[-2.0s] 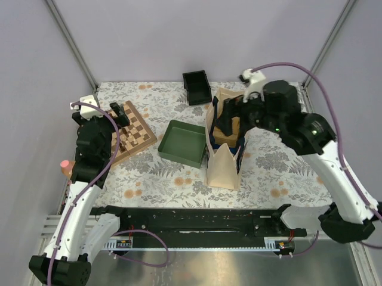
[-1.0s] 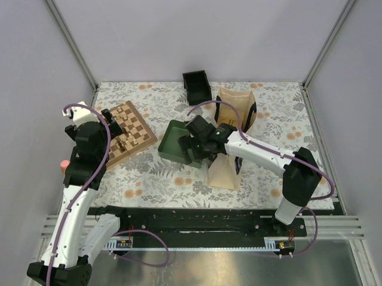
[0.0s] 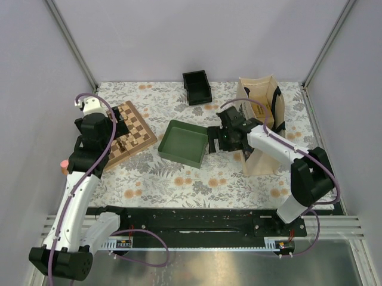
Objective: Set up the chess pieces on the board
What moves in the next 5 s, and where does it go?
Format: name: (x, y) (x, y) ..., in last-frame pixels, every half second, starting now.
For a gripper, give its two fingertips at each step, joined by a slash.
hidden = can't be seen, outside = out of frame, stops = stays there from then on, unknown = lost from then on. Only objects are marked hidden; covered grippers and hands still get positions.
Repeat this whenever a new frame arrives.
beige canvas tote bag: (261, 126) (271, 123) (292, 110) (299, 108) (292, 111) stops
green square tray: (184, 143) (184, 143) (184, 143) (184, 143) (184, 143) (212, 142) (222, 142) (229, 142) stops
robot's left gripper: (99, 129)/(122, 121) (126, 134)/(146, 131) (140, 140)/(158, 137) (148, 138)/(166, 136) (160, 138)/(176, 136) (189, 134)/(204, 132) (189, 118)/(204, 115) (115, 94)/(132, 85) (94, 109)/(109, 98) (86, 116)/(100, 104) (87, 117)/(101, 106)
robot's right gripper: (211, 152)/(229, 150) (229, 150)/(247, 151) (244, 115)/(261, 119) (254, 114)/(271, 118) (229, 119)/(247, 122) (238, 123)/(256, 129) (232, 130)/(249, 136) (210, 140)/(227, 143) (208, 143)/(225, 146) (206, 143)/(222, 145) (204, 143)/(220, 145)

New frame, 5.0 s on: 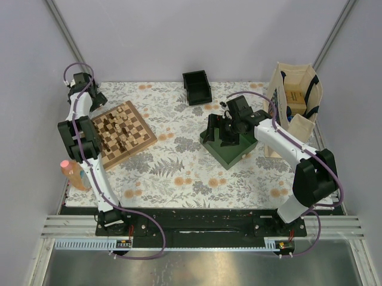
wooden chessboard: (117, 135) (117, 135) (118, 136) (119, 138) (120, 140) (122, 143) (123, 145) stops
light wooden chess piece: (121, 110) (121, 110) (127, 118) (136, 129) (144, 139) (147, 142) (148, 145) (149, 147) stops
light wooden chess piece: (130, 139) (130, 139) (130, 140) (131, 142) (132, 145) (134, 149) (135, 152) (136, 154) stops
robot's left gripper: (87, 116)/(101, 105) (87, 114)/(102, 104) (88, 121)/(103, 112) (90, 123)/(105, 115) (89, 125)/(105, 117) (97, 125)/(112, 117) (100, 127)/(115, 119) (101, 128)/(115, 120) (101, 128)/(115, 120) (102, 128)/(116, 119) (105, 128)/(118, 119)
robot's right gripper: (204, 143)/(220, 145) (204, 144)/(220, 146) (204, 147)/(220, 150) (203, 147)/(220, 150) (203, 151)/(219, 154) (203, 151)/(219, 153) (194, 156)/(209, 157) (171, 169)/(175, 169) (161, 167)/(161, 167) (159, 167)/(159, 167) (159, 161)/(159, 161)

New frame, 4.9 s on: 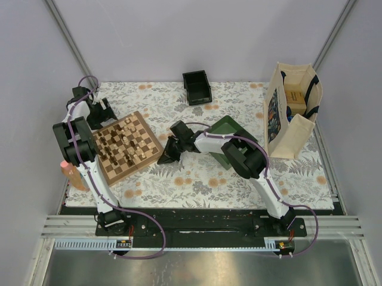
green square tray: (229, 142) (229, 142) (229, 142) (231, 143) (235, 145) (244, 147) stops
wooden chessboard: (125, 147) (129, 147) (135, 145) (144, 145) (151, 147) (159, 150) (162, 151) stops
light wooden chess piece: (150, 147) (154, 144) (161, 140) (171, 138) (180, 138) (188, 142) (191, 144) stops
light wooden chess piece: (137, 154) (142, 153) (150, 148) (160, 147) (168, 147) (176, 151) (180, 153) stops
robot's left gripper: (104, 128)/(118, 119) (106, 129)/(119, 121) (110, 130)/(123, 122) (117, 132)/(130, 124) (127, 133)/(140, 125) (137, 133)/(150, 126) (138, 136)/(151, 128) (132, 138)/(146, 128) (118, 117)/(134, 108) (108, 121)/(126, 113) (112, 130)/(129, 120)
robot's right gripper: (158, 162)/(159, 162) (162, 155)/(162, 155) (169, 147)/(170, 148) (177, 146)/(178, 146) (188, 148)/(189, 149) (200, 152)/(202, 152) (203, 149)/(205, 150) (201, 144)/(208, 146) (200, 125)/(218, 128) (191, 123)/(208, 125) (181, 120)/(195, 119)

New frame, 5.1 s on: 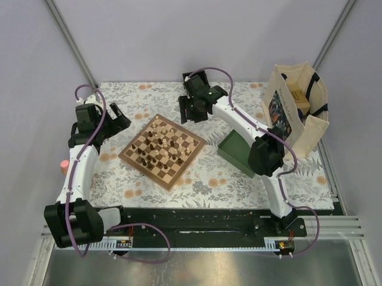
robot's right gripper: (182, 123)/(194, 122) (189, 142)/(198, 141) (189, 141)/(196, 140) (188, 141)/(194, 140) (189, 141)/(194, 140) (191, 140)/(194, 140) (192, 139)/(194, 139) (193, 141)/(196, 140) (189, 138)/(197, 137) (181, 140)/(190, 137) (180, 150)/(189, 147)

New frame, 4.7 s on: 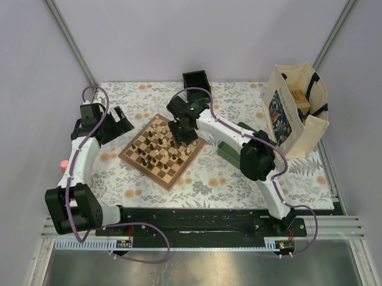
light wooden chess piece: (180, 153) (180, 153) (180, 153) (180, 153) (180, 153) (182, 153) (182, 150) (187, 139) (189, 135) (189, 139) (189, 139)
robot's right gripper: (179, 147)/(187, 144) (180, 152)/(188, 149) (179, 150)/(186, 147) (179, 152)/(185, 150) (179, 154)/(185, 151) (181, 155)/(184, 154) (180, 150)/(183, 149) (183, 134)/(186, 133) (187, 136)/(190, 136) stops

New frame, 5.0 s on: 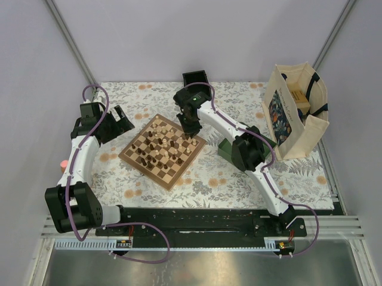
green square tray: (246, 149) (246, 149) (246, 149) (248, 147) (259, 137) (261, 134) stops
wooden chessboard: (162, 151) (162, 151) (162, 151) (162, 151) (163, 151) (166, 151) (177, 152) stops
light wooden chess piece: (194, 142) (194, 142) (194, 142) (194, 142) (194, 142) (197, 140) (207, 136) stops
light wooden chess piece: (189, 139) (189, 139) (189, 139) (189, 139) (190, 139) (192, 137) (201, 134) stops
robot's left gripper: (117, 135)/(133, 126) (117, 135)/(133, 126) (117, 138)/(133, 128) (120, 141)/(135, 130) (122, 147)/(137, 137) (129, 151)/(142, 140) (143, 156)/(156, 145) (142, 158)/(155, 147) (123, 135)/(141, 128) (118, 136)/(137, 130) (118, 137)/(138, 131)
robot's right gripper: (188, 138)/(191, 138) (186, 139)/(192, 137) (193, 134)/(200, 132) (221, 167)/(228, 166) (240, 154)/(246, 155) (225, 156)/(231, 158) (222, 157)/(228, 159) (217, 138)/(225, 139) (197, 132)/(207, 131) (193, 130)/(201, 129) (185, 126)/(194, 125)

